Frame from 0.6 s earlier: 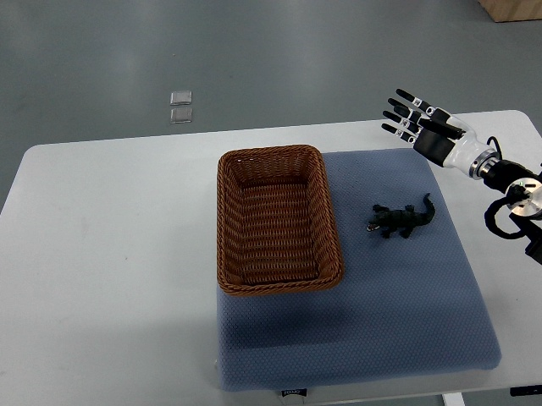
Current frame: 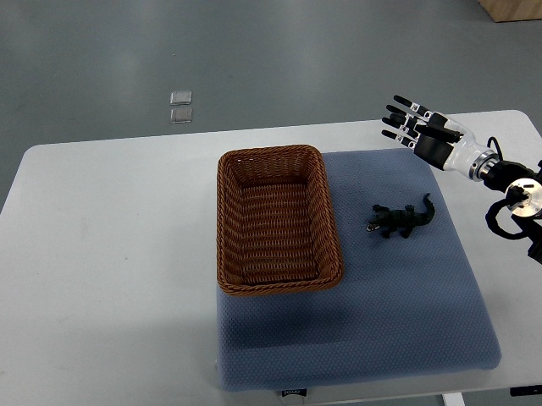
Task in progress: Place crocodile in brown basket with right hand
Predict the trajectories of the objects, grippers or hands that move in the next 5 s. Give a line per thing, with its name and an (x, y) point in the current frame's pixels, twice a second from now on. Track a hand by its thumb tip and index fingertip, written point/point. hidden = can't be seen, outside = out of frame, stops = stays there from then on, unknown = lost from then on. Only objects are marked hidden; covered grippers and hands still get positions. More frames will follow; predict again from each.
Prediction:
right robot hand: (418, 128)/(395, 97) (395, 126)/(381, 86) (373, 124)/(368, 75) (368, 175)/(335, 119) (397, 208)/(346, 164) (417, 227)/(361, 192) (425, 228)/(371, 194) (426, 225)/(371, 194) (418, 227)/(363, 197) (415, 226)/(366, 203) (410, 220)/(370, 207)

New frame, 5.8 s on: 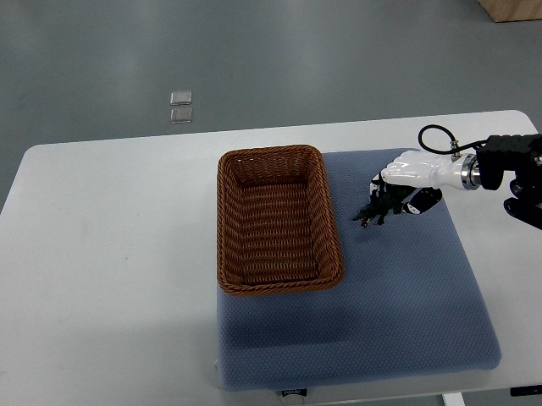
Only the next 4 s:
toy crocodile: (387, 202) (387, 203) (386, 203) (380, 189) (354, 155) (287, 183) (255, 205) stops
right robot hand: (404, 209)/(373, 198) (402, 211)/(372, 200) (401, 211)/(373, 200) (395, 196)/(368, 186) (370, 164)/(342, 152) (306, 191)/(276, 176) (283, 221)/(236, 175) (316, 165)/(290, 102) (380, 118)/(388, 100)

